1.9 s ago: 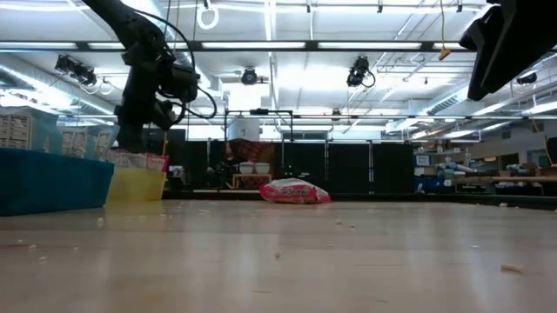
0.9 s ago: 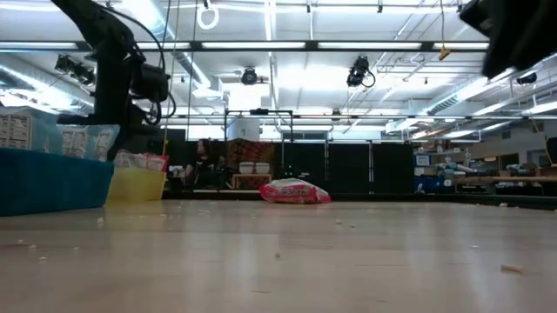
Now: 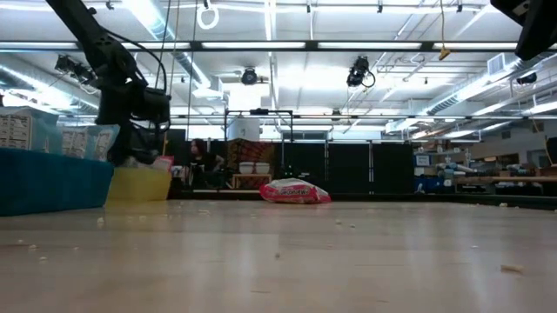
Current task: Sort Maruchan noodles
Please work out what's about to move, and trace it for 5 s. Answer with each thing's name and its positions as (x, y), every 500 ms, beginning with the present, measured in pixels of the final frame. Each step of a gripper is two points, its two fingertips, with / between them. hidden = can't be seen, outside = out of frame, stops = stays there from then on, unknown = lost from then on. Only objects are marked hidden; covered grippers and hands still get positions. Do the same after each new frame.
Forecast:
translucent yellow plastic bin: (135, 185) (143, 185) (155, 185) (181, 185) (203, 180) (229, 182) (257, 185) (270, 185) (279, 177) (280, 182) (278, 184)
red and yellow Maruchan noodle packet: (156, 174) (169, 174) (183, 174) (218, 175) (248, 159) (296, 159) (326, 159) (352, 155) (371, 152) (368, 153) (364, 154)
red and yellow Maruchan noodle packet: (140, 173) (155, 173) (169, 174) (203, 174) (226, 161) (261, 157) (288, 161) (307, 153) (314, 142) (309, 147) (306, 150)
robot's left gripper: (103, 184)/(104, 184) (124, 183)/(126, 183) (139, 182)/(152, 183) (168, 183)/(178, 185) (211, 176)/(214, 176) (211, 177)/(203, 179) (222, 153)/(218, 153) (275, 189)/(272, 191) (293, 167)/(291, 168) (284, 163)/(280, 164) (232, 139)/(228, 138)
robot's right gripper: outside/(526, 60) outside/(535, 54) outside/(535, 55) (524, 54)/(496, 64) (468, 80)/(451, 83) (404, 90)/(393, 91) (424, 135)/(412, 136) (380, 162)/(375, 165) (360, 161)/(358, 162) (366, 159)/(364, 157) (313, 169)/(320, 160)

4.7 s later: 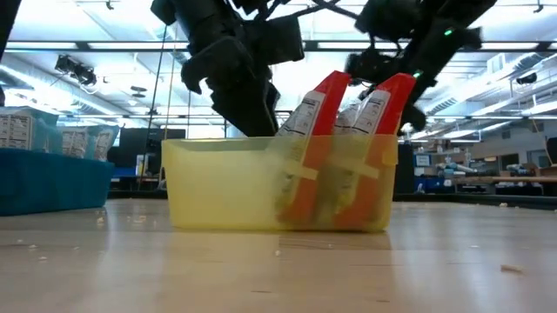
robot's left gripper: (283, 153)/(279, 154) (227, 133)/(222, 131) (240, 82)/(239, 79) (221, 106)/(224, 111) (214, 74)/(212, 67) (223, 29)/(228, 42) (247, 39)/(244, 58) outside/(234, 3) outside outside outside
robot's right gripper: (350, 156)/(347, 150) (306, 184)/(313, 172) (308, 191)/(311, 187) (307, 118)/(307, 118) (303, 5)/(303, 6) outside outside outside outside outside outside

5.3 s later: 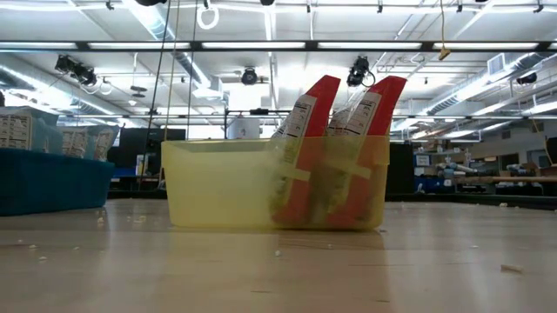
translucent yellow plastic bin: (275, 183) (275, 183) (275, 183) (287, 182) (300, 181) (266, 181) (250, 178) (245, 180) (245, 181) (239, 180) (247, 183)
red and yellow Maruchan noodle packet: (359, 155) (359, 155) (359, 155) (372, 154) (386, 154) (353, 152) (347, 156) (333, 155) (329, 155) (319, 156) (317, 159)
red and yellow Maruchan noodle packet: (302, 152) (302, 152) (302, 152) (315, 152) (329, 152) (300, 150) (303, 152) (286, 153) (281, 153) (276, 154) (277, 157)
red and yellow Maruchan noodle packet: hidden hidden (257, 42) (248, 69) (240, 96) (239, 130) (248, 146) (238, 151) (235, 151) (235, 151) (238, 157)
robot's left gripper: outside outside (243, 29)/(240, 30) (221, 78)/(218, 80) (241, 110)/(237, 112) (246, 123)/(241, 124) (279, 131)/(263, 137) (273, 73)/(243, 85) (209, 145)/(189, 144) (237, 167)/(228, 165) (228, 115)/(223, 109)
robot's right gripper: outside outside (349, 10)/(353, 15) (403, 81)/(399, 87) (449, 186)/(435, 187) (372, 214)/(367, 213) (342, 207)/(342, 207) (346, 211)/(345, 209) (353, 216)/(350, 214) (328, 199)/(328, 198) (403, 153)/(398, 157)

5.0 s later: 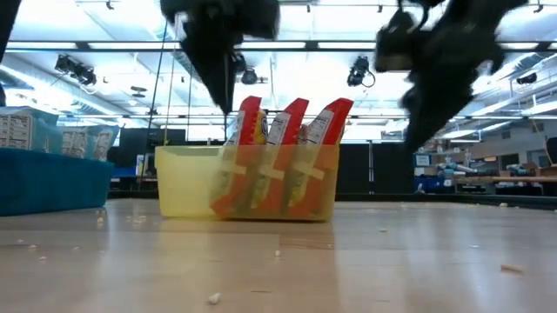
robot's left gripper: (228, 115)/(223, 109) outside outside outside outside outside outside outside outside outside outside
robot's right gripper: (403, 153)/(398, 157) outside outside outside outside outside outside outside outside outside outside

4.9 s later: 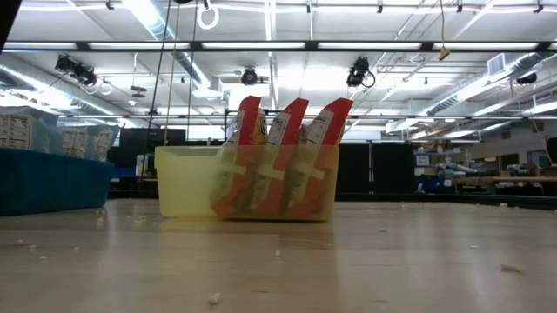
translucent yellow plastic bin: (247, 183) (247, 183) (247, 183) (247, 183) (247, 183) (247, 183) (247, 183) (248, 183) (254, 183) (264, 183) (264, 183)
red and yellow Maruchan noodle packet: (317, 159) (317, 159) (317, 159) (317, 159) (317, 159) (317, 159) (317, 159) (321, 159) (325, 159) (330, 158) (330, 158)
red and yellow Maruchan noodle packet: (277, 157) (277, 157) (277, 157) (277, 157) (277, 157) (277, 157) (278, 157) (281, 157) (285, 157) stops
red and yellow Maruchan noodle packet: (238, 157) (238, 157) (238, 157) (238, 157) (238, 157) (238, 157) (239, 157) (242, 157) (246, 157) (252, 157) (252, 157)
red and yellow Maruchan noodle packet: hidden hidden hidden hidden hidden (154, 12) (170, 42) (189, 84) (202, 118) (210, 146) (211, 146)
robot's left gripper: outside outside outside outside outside outside (165, 14)/(168, 12) (195, 77)/(198, 76) (193, 99)/(196, 97) (203, 126)/(213, 119) (213, 78)/(223, 67)
robot's right gripper: outside outside outside outside outside outside/(405, 7) (424, 70)/(401, 80) (425, 194)/(401, 181) (390, 186)/(373, 176) (391, 186)/(374, 175) (412, 196)/(391, 185)

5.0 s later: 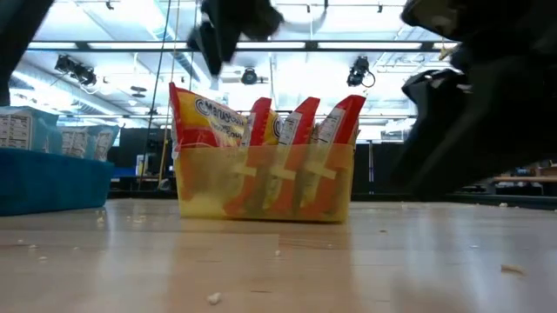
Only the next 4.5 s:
translucent yellow plastic bin: (264, 183) (264, 183) (264, 183) (264, 183) (264, 183) (266, 183) (275, 183) (291, 183) (313, 184) (324, 184)
red and yellow Maruchan noodle packet: (330, 158) (330, 158) (330, 158) (326, 159) (323, 160) (322, 160) (326, 160) (332, 161) (353, 162) (362, 163)
red and yellow Maruchan noodle packet: (290, 156) (290, 156) (290, 156) (287, 158) (285, 159) (285, 160) (289, 160) (298, 162) (321, 162) (329, 164)
red and yellow Maruchan noodle packet: (252, 157) (252, 157) (252, 157) (252, 158) (252, 160) (253, 160) (258, 161) (268, 163) (291, 163) (300, 165)
red and yellow Maruchan noodle packet: (211, 146) (211, 146) (211, 146) (212, 149) (213, 151) (216, 157) (224, 163) (238, 163) (263, 164) (274, 166)
robot's left gripper: (213, 78)/(223, 67) (143, 55)/(149, 48) (176, 66)/(175, 64) (238, 125)/(238, 125) (239, 132)/(239, 132) (220, 74)/(220, 74) (231, 131)/(231, 131) (197, 117)/(197, 117) (229, 170)/(229, 170) (228, 128)/(228, 128)
robot's right gripper: (412, 196)/(391, 185) (535, 198)/(470, 186) (547, 180)/(471, 173) (520, 124)/(449, 129) (508, 132)/(443, 136) (521, 135)/(451, 140) (502, 140)/(439, 144) (538, 170)/(469, 171) (360, 200)/(356, 191) (391, 206)/(383, 198)

